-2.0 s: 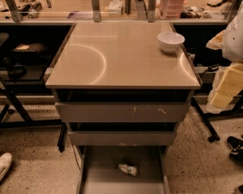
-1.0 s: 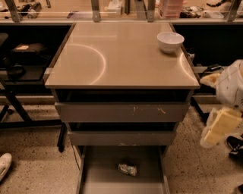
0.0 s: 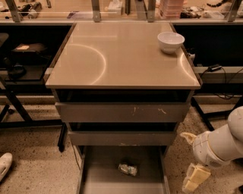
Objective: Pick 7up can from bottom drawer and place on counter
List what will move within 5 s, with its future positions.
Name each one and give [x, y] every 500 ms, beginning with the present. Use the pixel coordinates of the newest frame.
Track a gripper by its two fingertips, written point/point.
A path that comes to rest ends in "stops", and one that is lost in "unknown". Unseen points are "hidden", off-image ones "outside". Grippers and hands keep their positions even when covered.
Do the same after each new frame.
robot gripper: [180, 135]/[185, 191] [175, 142]/[178, 192] [170, 149]/[172, 192] [166, 154]/[168, 192] [161, 159]/[164, 192] [157, 158]/[159, 192] [153, 157]/[154, 192] [150, 156]/[150, 190] [151, 154]/[150, 188] [145, 154]/[142, 186] [140, 154]/[136, 184]

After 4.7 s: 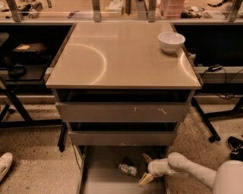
silver and green 7up can: [128, 169] [128, 169] [128, 169] [128, 169] [128, 169] [127, 170] [126, 171] [125, 171] [133, 171] [144, 171] [158, 173]
robot gripper: [142, 154]/[139, 185] [138, 154]/[134, 183] [135, 156]/[130, 184] [132, 158]/[128, 185] [130, 160]/[126, 183] [129, 163]/[126, 179] [128, 164]/[126, 177] [128, 164]/[126, 177] [134, 164]/[133, 177] [145, 165]/[144, 178] [159, 167]/[159, 182]

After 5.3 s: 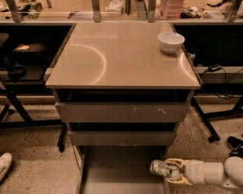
silver and green 7up can: [163, 169] [163, 162] [161, 149] [157, 133] [153, 117] [155, 94] [159, 73] [154, 67] [148, 62] [134, 55] [129, 56]
robot gripper: [164, 162]/[166, 179] [165, 154]/[167, 171] [162, 141]/[165, 158] [158, 125]/[163, 142] [154, 109]/[160, 126] [156, 85]/[162, 102] [161, 64]/[167, 82] [156, 58]/[160, 76] [151, 52]/[153, 69] [137, 46]/[137, 61] [133, 48]/[131, 61]

